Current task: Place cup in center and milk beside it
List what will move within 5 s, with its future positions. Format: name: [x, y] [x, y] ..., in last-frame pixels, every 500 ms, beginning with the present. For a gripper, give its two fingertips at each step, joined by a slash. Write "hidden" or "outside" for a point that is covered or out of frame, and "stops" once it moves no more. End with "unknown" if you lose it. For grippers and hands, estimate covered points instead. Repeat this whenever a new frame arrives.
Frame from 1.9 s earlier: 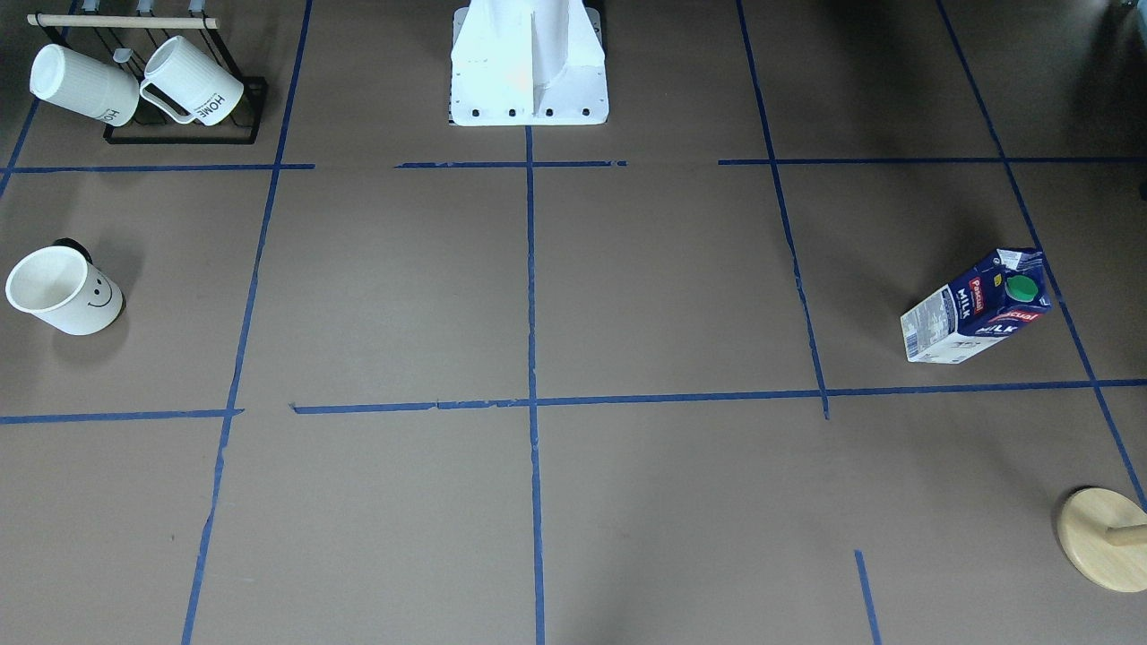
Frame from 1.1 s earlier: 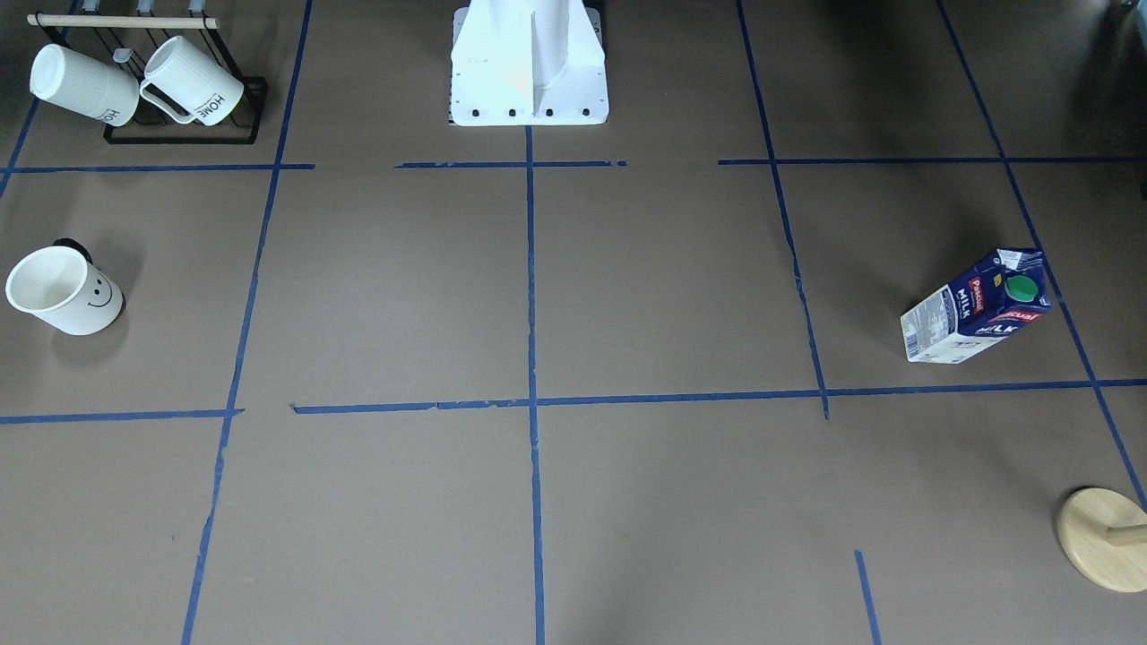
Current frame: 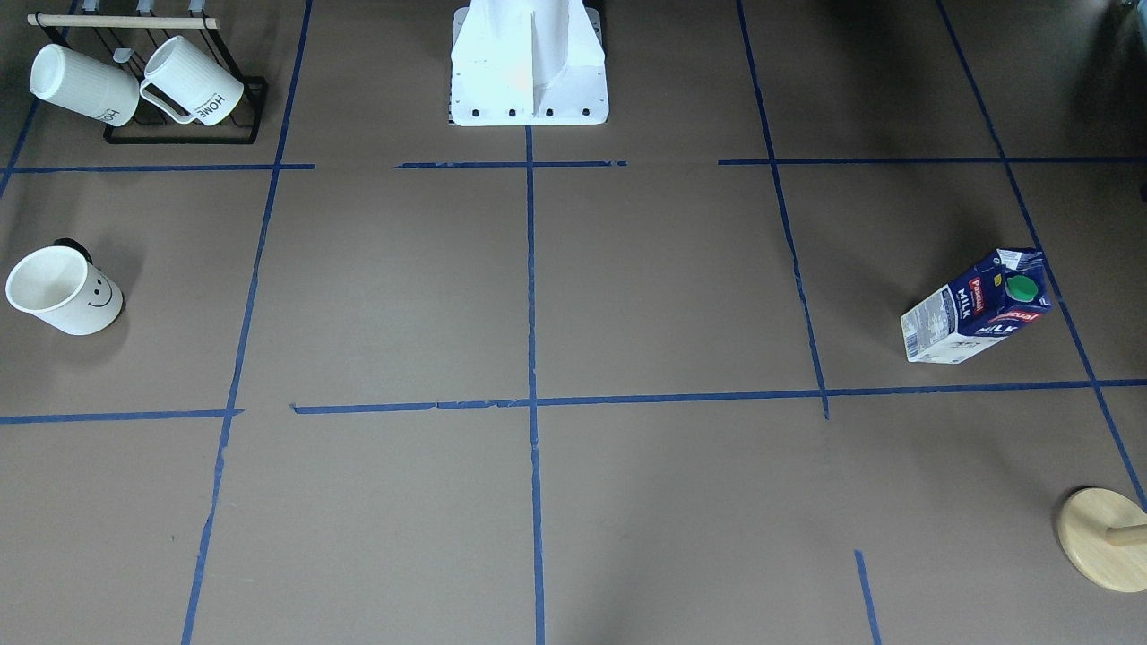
white mug with black handle: [65, 290] [65, 290] [65, 290] [65, 290] [65, 290] [69, 287] [120, 287] [222, 292] [315, 299] [401, 309] [483, 319]
robot's right gripper: outside outside [37, 297]/outside [62, 293]/outside [62, 297]/[11, 307] [45, 303]/[41, 304] [67, 297]/[63, 297] [161, 309]/[157, 310] [348, 321]/[344, 321] [445, 331]/[441, 331] [461, 332]/[457, 331]

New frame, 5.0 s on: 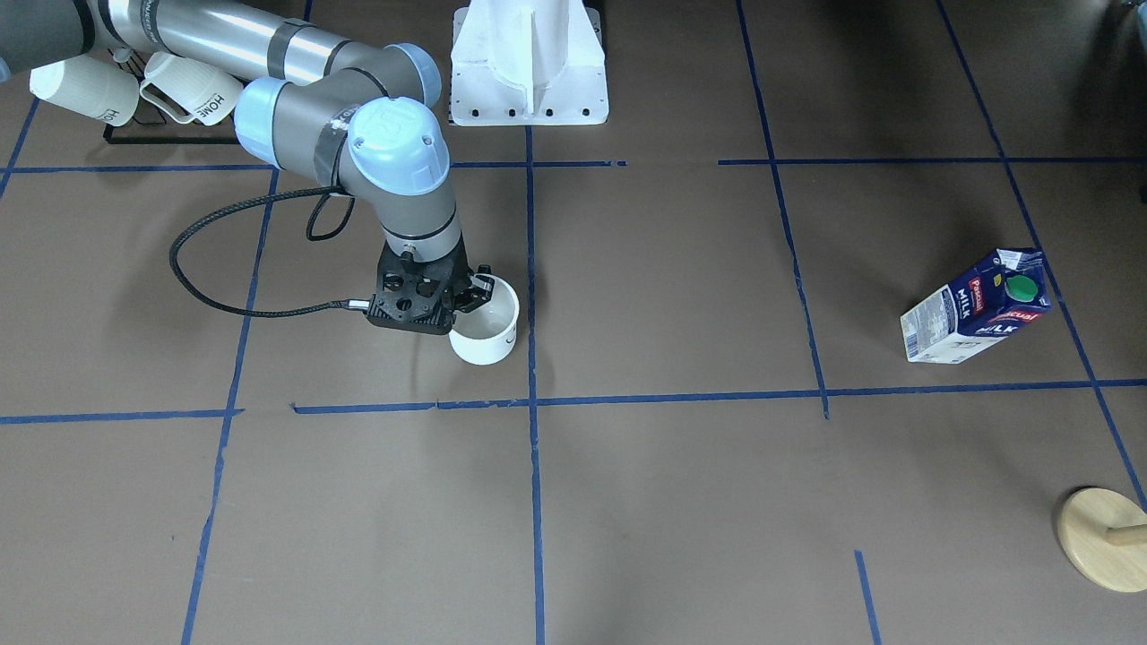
white mug with black handle: [482, 319] [492, 326] [502, 333] stops
robot's left gripper: outside/[1143, 198] outside/[1143, 198] outside/[1143, 198] outside/[1143, 198] outside/[1142, 198] outside/[1140, 201] outside/[1144, 213] outside outside/[1142, 234] [1142, 295]/[1063, 278] [1080, 311]/[1006, 302]
robot's right gripper: [460, 331]/[456, 331] [469, 337]/[465, 336] [478, 345]/[474, 344] [480, 349]/[469, 347] [514, 344]/[451, 336] [454, 321]/[373, 316] [252, 353]/[158, 363] outside outside outside outside

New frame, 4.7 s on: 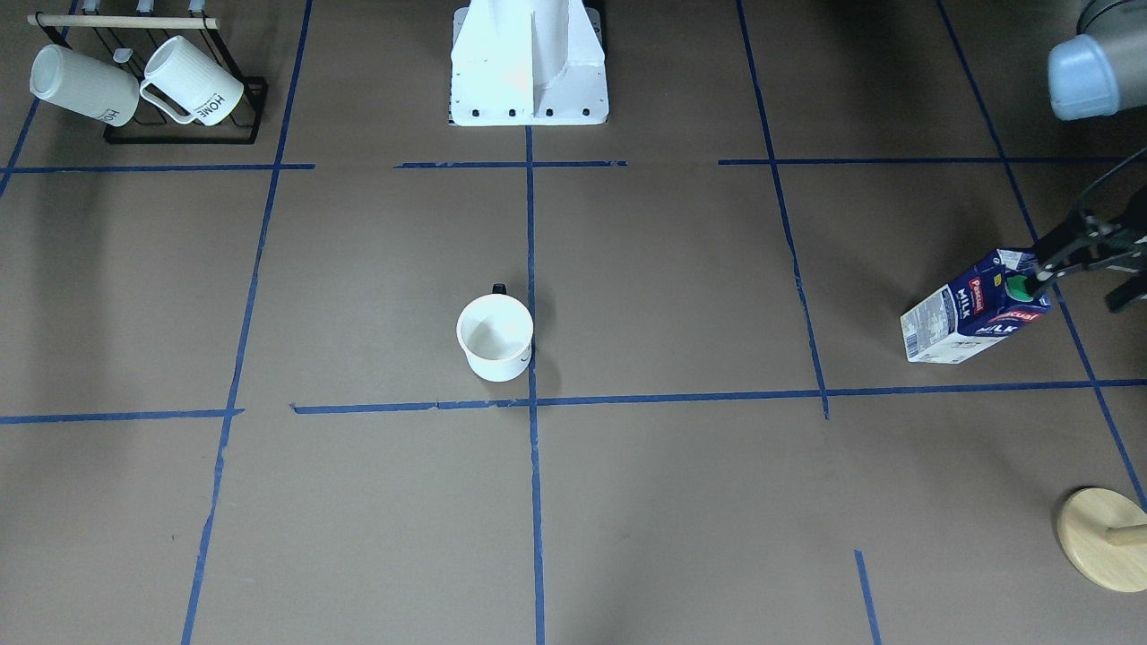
blue and white milk carton: [975, 306] [975, 306] [975, 306] [974, 306] [974, 306] [971, 306] [906, 295] [840, 283] [725, 293] [620, 310] [584, 311]
robot's left gripper: [1098, 310]/[1022, 297] [1080, 304]/[1008, 297] [1075, 294]/[1005, 289] [1052, 291]/[984, 285] [1031, 295]/[975, 290] [1011, 294]/[981, 291] [988, 267]/[954, 264] [889, 257]/[855, 256] [734, 278]/[700, 278] [619, 305]/[587, 306] [596, 304]/[563, 306]

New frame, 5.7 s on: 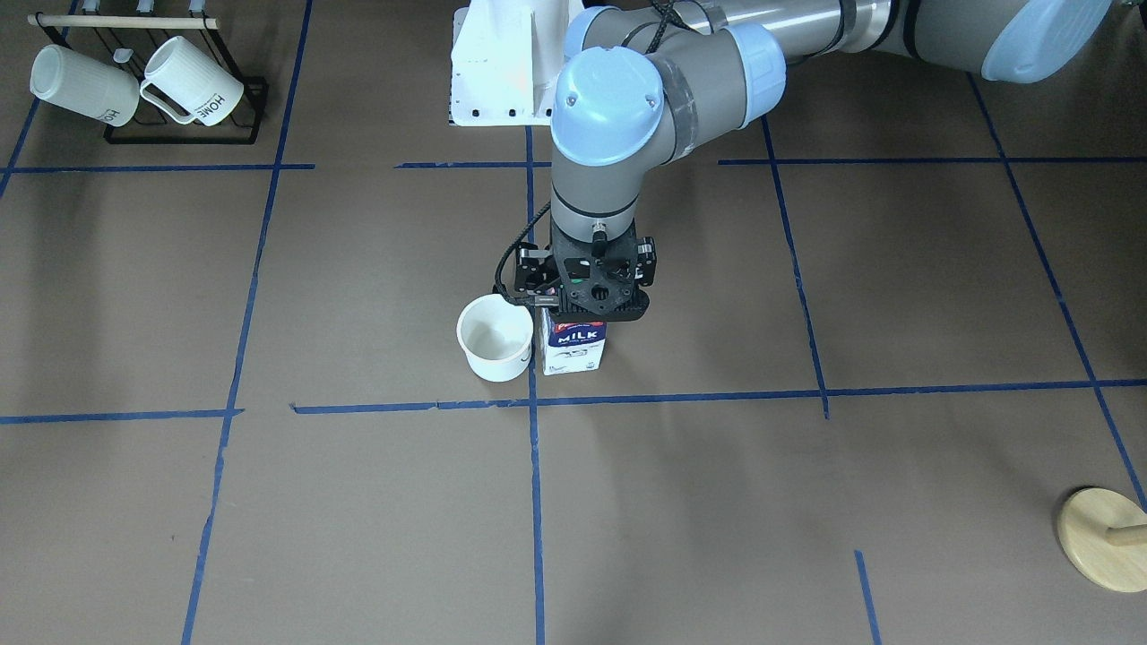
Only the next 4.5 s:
robot's left gripper: [614, 299]/[541, 302] [669, 284]/[590, 281] [897, 291]/[817, 273] [1083, 271]/[1006, 256] outside/[1089, 229] outside/[1112, 213] stops

